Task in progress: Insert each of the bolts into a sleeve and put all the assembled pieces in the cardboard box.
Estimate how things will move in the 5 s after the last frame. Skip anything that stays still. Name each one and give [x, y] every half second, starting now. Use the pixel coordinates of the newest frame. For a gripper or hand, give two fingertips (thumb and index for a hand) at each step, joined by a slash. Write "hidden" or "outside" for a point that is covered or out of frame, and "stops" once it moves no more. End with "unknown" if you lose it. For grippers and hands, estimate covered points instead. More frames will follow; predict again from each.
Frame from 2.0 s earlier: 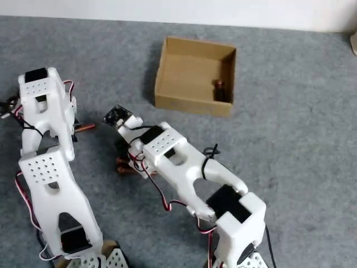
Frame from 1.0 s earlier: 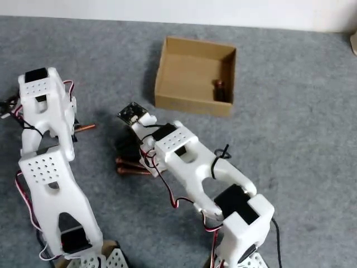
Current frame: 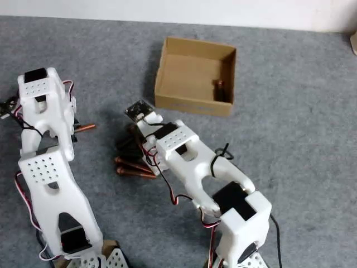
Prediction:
copper bolt: [76, 130] [76, 136] [78, 140] [65, 102] [72, 86] [109, 102] [145, 119] [166, 130] [166, 134] [170, 141] [176, 152]
black sleeve: hidden hidden hidden hidden [170, 153] [171, 157] [173, 161] [174, 162] [177, 160] [179, 160] [179, 162]
left gripper: [74, 141]/[75, 121] [72, 142]/[74, 129] [71, 141]/[75, 133] [61, 101]/[71, 96] [70, 83]/[82, 80] [104, 98]/[116, 96] [139, 113]/[150, 112] [159, 123]/[171, 123] [158, 127]/[170, 126] [162, 134]/[174, 133] [167, 145]/[180, 145]
right gripper: [161, 149]/[153, 160] [162, 149]/[154, 159] [168, 143]/[160, 152] [171, 144]/[161, 155] [174, 146]/[162, 157] [175, 150]/[163, 161] [176, 153]/[164, 165] [178, 154]/[166, 166] [181, 151]/[168, 162] [183, 151]/[170, 163] [183, 153]/[171, 164]

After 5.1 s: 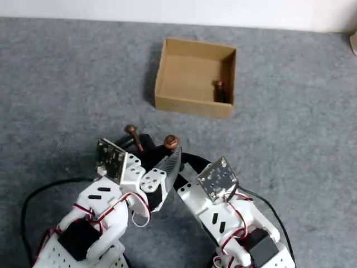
copper bolt: [176, 155] [177, 158] [177, 160] [178, 162] [197, 132] [221, 95] [218, 84] hidden [215, 88] stops
black sleeve: [179, 162] [179, 163] [178, 162] [178, 161] [196, 132] [220, 96] hidden hidden [214, 86] stops
left gripper: [167, 147]/[181, 147] [160, 142]/[182, 147] [148, 139]/[165, 141] [136, 136]/[148, 135] [119, 139]/[127, 137] [100, 142]/[105, 141] [100, 142]/[105, 141] [100, 142]/[105, 141] [98, 142]/[103, 141] [91, 142]/[96, 140] [84, 142]/[89, 140]
right gripper: [184, 153]/[171, 164] [184, 154]/[171, 164] [183, 153]/[170, 163] [182, 152]/[169, 162] [201, 125]/[188, 134] [225, 92]/[213, 99] [222, 76]/[209, 78] [222, 75]/[205, 77] [215, 87]/[198, 91] [192, 118]/[176, 128] [168, 150]/[154, 165]
human hand: outside outside outside outside outside outside [274, 266]/[295, 260] [262, 266]/[261, 251] outside outside outside

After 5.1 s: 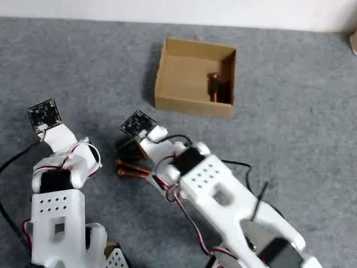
copper bolt: [137, 141] [137, 141] [137, 141] [137, 141] [139, 141] [142, 142] hidden hidden [156, 155] stops
right gripper: [163, 156]/[150, 172] [160, 149]/[146, 162] [156, 142]/[142, 152] [150, 140]/[137, 149] [147, 142]/[134, 151] [152, 143]/[139, 152] [156, 147]/[143, 156] [156, 147]/[143, 157] [156, 148]/[143, 157] [156, 148]/[143, 157] [164, 142]/[147, 151]

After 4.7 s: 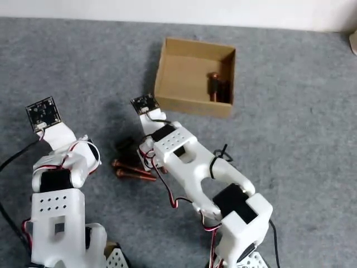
left gripper: [83, 140]/[88, 138] [83, 140]/[88, 138] [83, 140]/[88, 138] [83, 140]/[88, 138] [83, 140]/[88, 138] [83, 140]/[88, 138] [83, 140]/[88, 138] [83, 140]/[88, 137] [85, 140]/[91, 138] [89, 140]/[97, 138] [115, 144]/[124, 143]
right gripper: [156, 148]/[143, 157] [169, 139]/[150, 148] [163, 142]/[142, 153] [153, 149]/[134, 162] [148, 149]/[131, 163] [142, 147]/[126, 161] [144, 144]/[127, 157] [143, 145]/[131, 156] [144, 144]/[133, 153] [147, 140]/[136, 150] [183, 136]/[171, 144]

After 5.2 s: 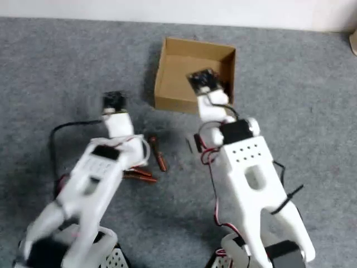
copper bolt: [157, 153] [157, 153] [157, 153] [157, 153] [156, 138] [147, 114] [151, 116] [165, 128] [170, 132] [175, 140] [180, 150]
black sleeve: hidden hidden hidden hidden [207, 142] [199, 146] [189, 153] [186, 157] [183, 162] stops
left gripper: [131, 147]/[141, 146] [146, 147]/[161, 145] [150, 155]/[168, 150] [152, 151]/[163, 150] [151, 134]/[161, 134] [141, 111]/[152, 109] [146, 114]/[157, 110] [158, 124]/[170, 121] [164, 127]/[176, 125] [167, 133]/[183, 132] [171, 141]/[193, 143]
right gripper: [206, 134]/[194, 141] [213, 142]/[200, 148] [213, 142]/[200, 149] [212, 142]/[200, 149] [212, 141]/[199, 148] [204, 141]/[191, 149] [194, 146]/[181, 155] [190, 150]/[177, 159] [187, 154]/[174, 164] stops

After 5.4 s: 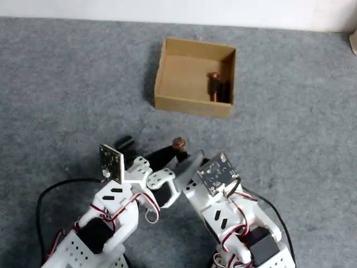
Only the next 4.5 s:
copper bolt: [185, 159] [185, 160] [185, 162] [190, 150] [202, 119] [214, 87] [203, 82] [203, 87] [205, 92] [206, 93]
black sleeve: [184, 159] [184, 161] [184, 163] [185, 164] hidden hidden hidden hidden [205, 90] [205, 90]
left gripper: [174, 147]/[202, 151] [162, 135]/[183, 137] [150, 124]/[164, 123] [141, 118]/[151, 116] [137, 120]/[145, 119] [133, 122]/[139, 122] [131, 122]/[137, 121] [131, 122]/[137, 121] [104, 114]/[109, 111] [78, 130]/[83, 127]
right gripper: [188, 155]/[176, 165] [188, 155]/[176, 164] [189, 155]/[176, 164] [194, 142]/[182, 151] [207, 110]/[195, 117] [219, 79]/[208, 83] [209, 76]/[197, 80] [209, 80]/[192, 85] [220, 60]/[198, 61] [176, 92]/[152, 104]
human hand: outside outside outside outside outside [245, 262]/[274, 242] [241, 266]/[260, 258] outside outside outside

